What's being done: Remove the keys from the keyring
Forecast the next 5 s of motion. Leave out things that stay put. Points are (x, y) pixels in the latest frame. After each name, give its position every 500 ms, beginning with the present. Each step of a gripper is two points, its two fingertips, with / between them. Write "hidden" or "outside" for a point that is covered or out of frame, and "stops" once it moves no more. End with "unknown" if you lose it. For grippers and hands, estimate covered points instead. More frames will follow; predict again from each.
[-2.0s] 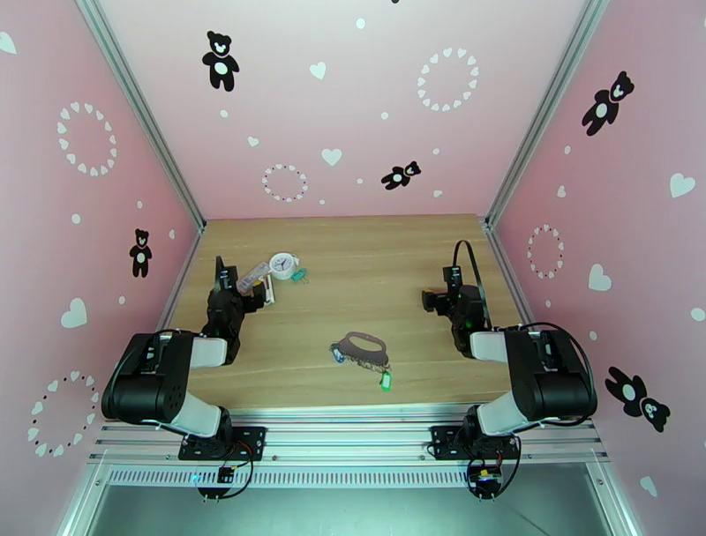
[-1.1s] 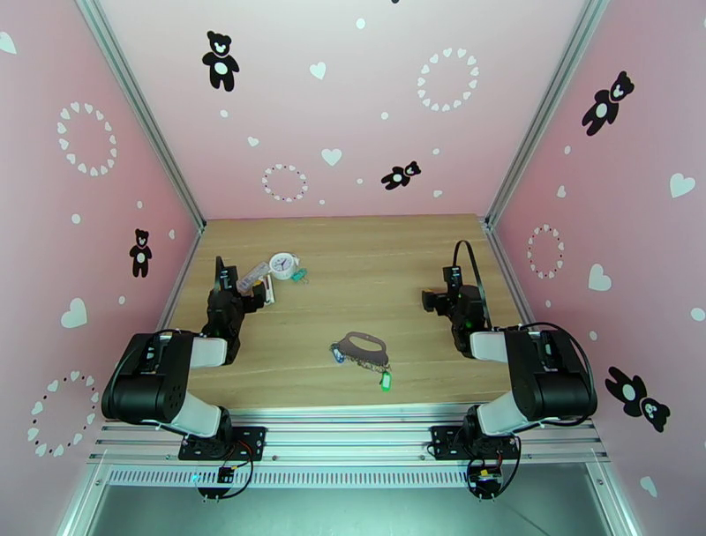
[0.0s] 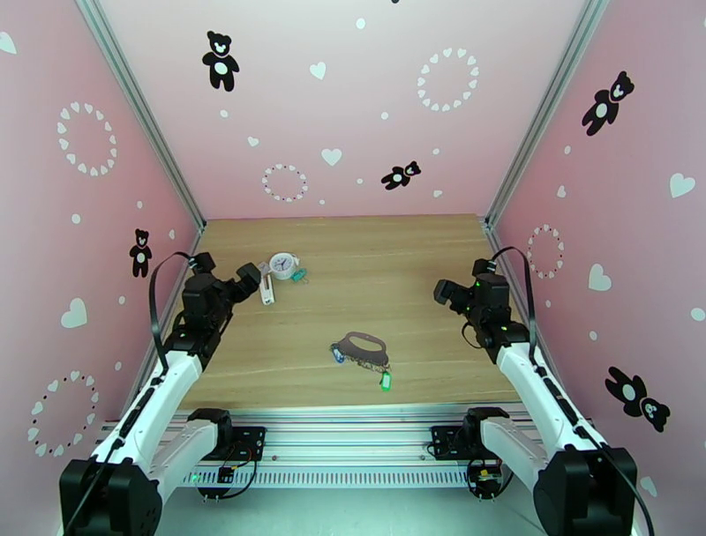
left gripper: (248, 278)/(219, 276) (309, 317)/(287, 307) (370, 356)/(355, 339) (393, 374)/(382, 357) (392, 375)/(382, 363) (393, 372)/(382, 364) (393, 373)/(382, 366) (392, 374)/(383, 368) (389, 376)/(383, 372) stops
right gripper: (441, 296)/(466, 286) (438, 314)/(463, 304) (435, 333)/(460, 323) (434, 340)/(459, 330) (435, 340)/(459, 330) (435, 340)/(459, 330) (434, 340)/(459, 330) stops

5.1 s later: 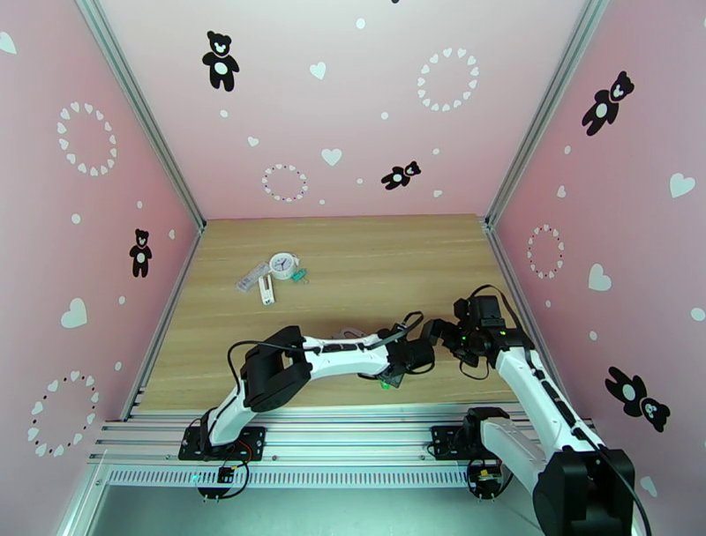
metal keyring holder plate: (356, 347) (348, 345) (343, 343) hidden (347, 314) (348, 299) (349, 283) (353, 285) (349, 281) (356, 283) (348, 282)
key with green tag: (384, 381) (371, 378) (360, 369) (352, 344) (348, 312) (350, 291) (352, 270) stops
key with blue tag: hidden hidden hidden hidden (326, 338) (336, 320) (345, 302) (355, 316) (338, 306) (352, 309) (323, 311)
left gripper: (384, 376)/(381, 374) (371, 373)/(368, 371) (361, 365)/(357, 363) (353, 339)/(350, 337) (348, 306)/(345, 303) (348, 285)/(345, 282) (349, 264)/(346, 260) (353, 261)/(350, 258) stops
right gripper: (429, 337)/(453, 328) (428, 337)/(452, 328) (423, 337)/(448, 326) (411, 332)/(435, 318) (393, 319)/(413, 305) (376, 307)/(390, 292) (360, 294)/(367, 279) (358, 284)/(367, 267) (360, 274)/(365, 259) stops

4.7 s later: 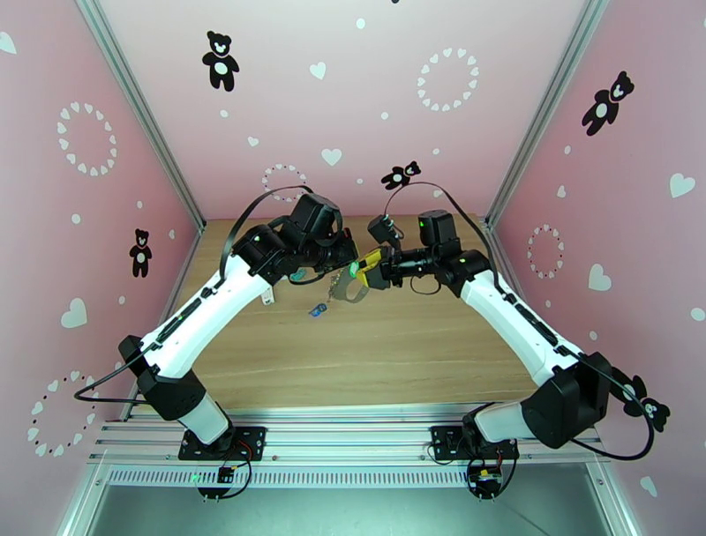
metal keyring holder plate: (350, 283) (347, 282) (355, 279) (355, 280) (351, 281) (355, 280) (350, 283) (347, 283) (348, 282) (355, 286) (365, 288)
key with blue tag: (319, 310) (326, 311) (357, 307) (363, 309) (353, 309) (349, 305) (342, 313) (337, 317) (341, 315) (351, 323) (362, 330)
left gripper: (355, 259)/(352, 256) (355, 258)/(352, 254) (355, 257)/(352, 254) (355, 257)/(352, 254) (355, 257)/(352, 254) (355, 257)/(352, 254) (355, 257)/(352, 254) (355, 257)/(352, 254) (356, 257)/(352, 253) (347, 254)/(339, 247) (342, 276)/(327, 264)

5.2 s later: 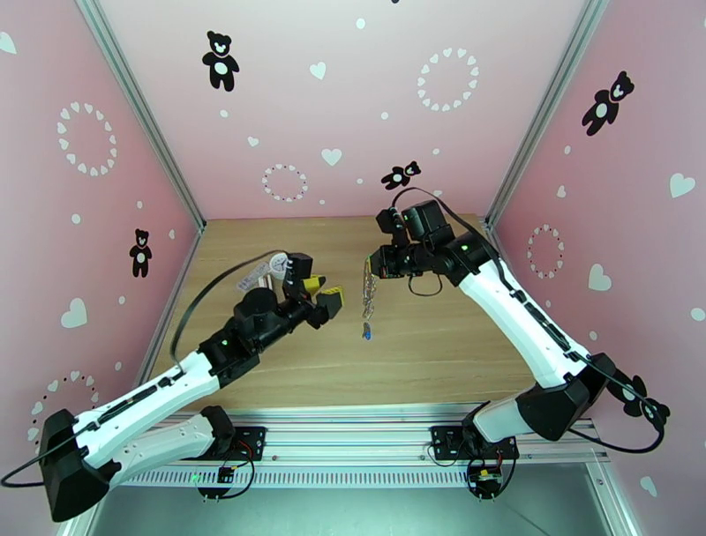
key with blue tag: (366, 331) hidden hidden hidden (371, 307) (377, 318) (383, 328) (377, 322) (368, 312) (362, 310) (360, 318)
left gripper: (342, 291)/(325, 279) (371, 291)/(350, 277) (374, 279)/(360, 271) (369, 274)/(363, 270) (367, 275)/(359, 270) (363, 281)/(352, 273) (359, 288)/(346, 275) (358, 292)/(342, 276) (358, 295)/(340, 277) (358, 293)/(342, 275) (361, 284)/(349, 271)

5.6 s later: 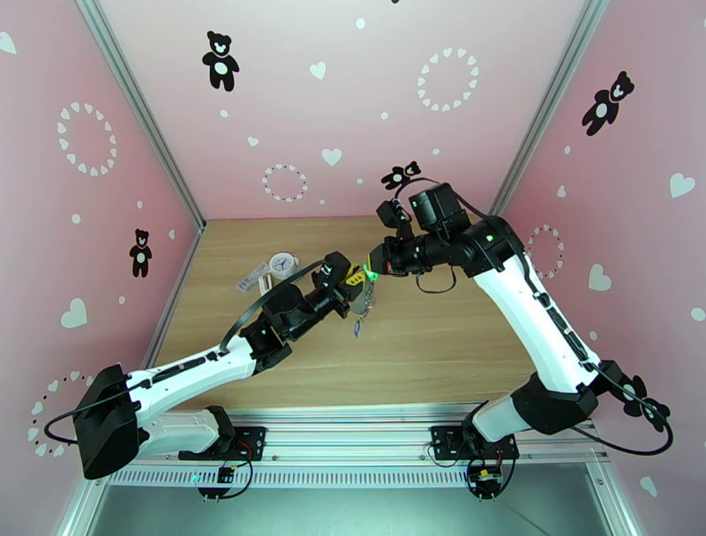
key with green tag: (371, 272) (370, 270) (370, 269) (371, 269) (371, 270) (372, 270) (370, 277) (371, 284) (372, 288) (375, 286) (376, 283)
key with blue tag: (357, 329) (373, 306) (354, 311) (362, 318) (360, 323) (363, 312) (366, 311) (365, 312) (369, 311) (370, 315) (367, 321)
right gripper: (368, 266)/(371, 262) (368, 264)/(370, 261) (369, 264)/(371, 260) (370, 264)/(372, 260) (370, 264)/(373, 261) (371, 265)/(373, 261) (373, 266)/(378, 258) (372, 272)/(382, 258) (370, 281)/(383, 262) (380, 272)/(395, 254) (387, 265)/(399, 252)

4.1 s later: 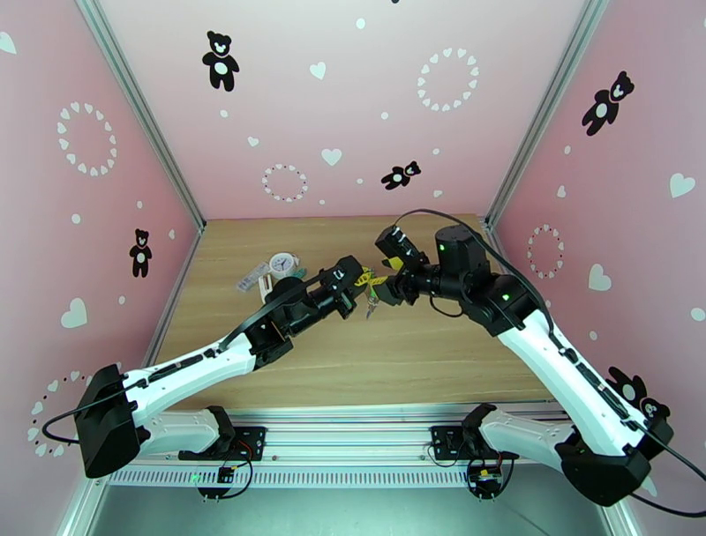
key with blue tag: (370, 311) (370, 316) (366, 322) (365, 323) (364, 319) (360, 314) (355, 314) (350, 313) (352, 311) (365, 307) (368, 306)
right gripper: (370, 282)/(383, 262) (382, 269)/(398, 251) (387, 266)/(397, 255) (383, 269)/(387, 261) (377, 271)/(380, 264) (373, 275)/(376, 267) (375, 274)/(377, 268) (377, 274)/(378, 270) (377, 272)/(378, 269) (377, 269)/(378, 266) (379, 267)/(380, 265)

